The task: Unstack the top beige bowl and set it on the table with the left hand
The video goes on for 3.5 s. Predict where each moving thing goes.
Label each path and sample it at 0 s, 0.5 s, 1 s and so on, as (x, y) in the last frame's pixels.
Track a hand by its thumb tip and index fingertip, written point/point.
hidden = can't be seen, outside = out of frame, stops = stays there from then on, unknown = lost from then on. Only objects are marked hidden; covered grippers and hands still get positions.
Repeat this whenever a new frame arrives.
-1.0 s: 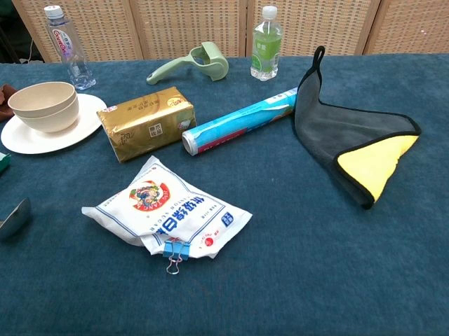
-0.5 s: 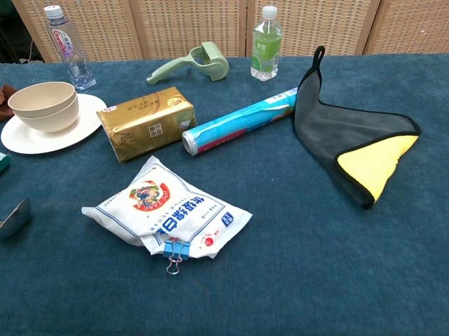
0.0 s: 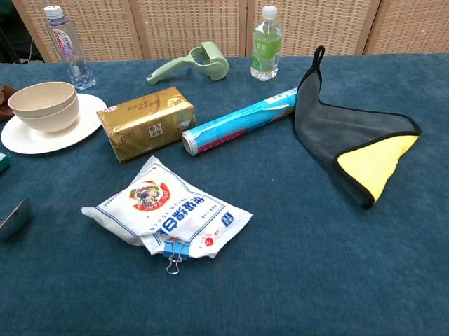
beige bowl: (44, 104) (44, 104) (44, 104) (44, 104) (36, 88) (48, 86) (59, 145) (60, 153)
left black robot hand: outside (9, 102)/(13, 90) (16, 113)/(23, 102) (25, 116)/(27, 107) (18, 101)/(19, 92) (25, 103)/(26, 93) (29, 167)/(36, 153) (18, 191)/(44, 150)

